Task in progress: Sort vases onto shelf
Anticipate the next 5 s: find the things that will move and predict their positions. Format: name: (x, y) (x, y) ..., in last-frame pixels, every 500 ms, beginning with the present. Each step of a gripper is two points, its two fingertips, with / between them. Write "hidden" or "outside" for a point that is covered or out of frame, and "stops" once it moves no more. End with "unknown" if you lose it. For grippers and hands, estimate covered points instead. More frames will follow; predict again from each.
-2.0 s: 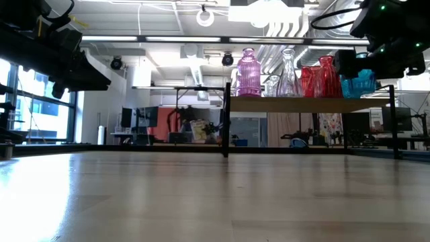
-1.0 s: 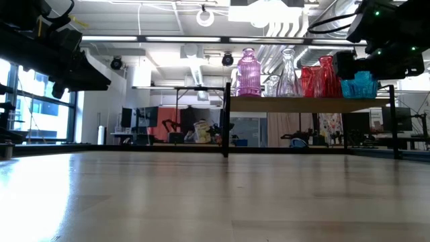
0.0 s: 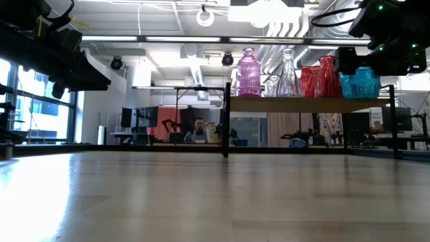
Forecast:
robot's right gripper: (343, 72)/(370, 73) (343, 74)/(371, 75) (341, 74)/(369, 74) (340, 73)/(372, 73) (340, 72)/(372, 72) (340, 68)/(373, 69) (341, 65)/(374, 66) (341, 65)/(374, 66) (343, 59)/(375, 60) (343, 51)/(375, 51) (343, 36)/(372, 40)

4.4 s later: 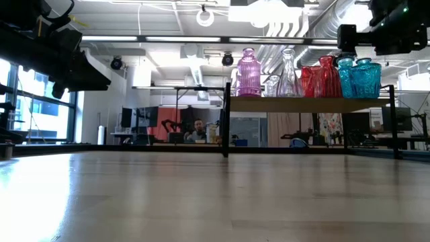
robot's right gripper: (343, 53)/(375, 53) (343, 38)/(373, 42) (344, 30)/(369, 37) (343, 25)/(361, 32) (348, 23)/(358, 29) (353, 24)/(356, 26) (353, 23)/(353, 23) (357, 19)/(357, 19) outside outside outside

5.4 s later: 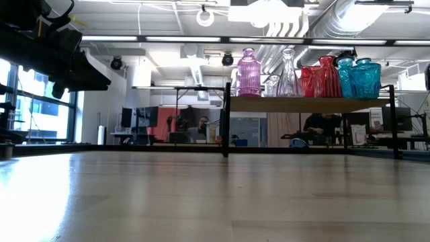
robot's right gripper: outside outside outside outside outside outside (338, 34)/(338, 34) (363, 52)/(363, 52) (379, 61)/(379, 61) (378, 64)/(378, 64) (375, 67)/(375, 67)

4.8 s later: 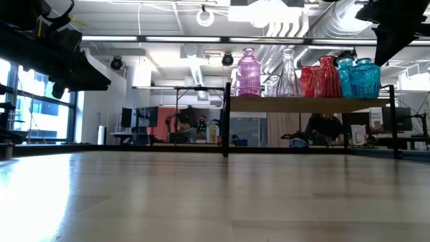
robot's right gripper: (377, 66)/(377, 66) (373, 68)/(373, 68) (368, 69)/(368, 69) (361, 71)/(361, 71) (355, 70)/(355, 70) (344, 61)/(344, 61) (340, 47)/(340, 47) outside outside outside (339, 19)/(339, 19)

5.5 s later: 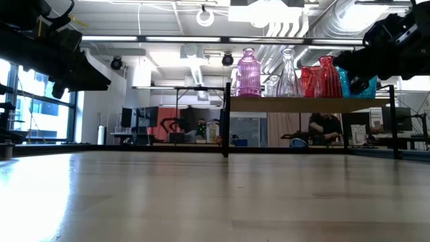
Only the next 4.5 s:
robot's left gripper: (109, 80)/(111, 75) (109, 80)/(111, 75) (109, 80)/(111, 75) (109, 74)/(111, 69) (111, 66)/(110, 64) (107, 73)/(105, 71) stops

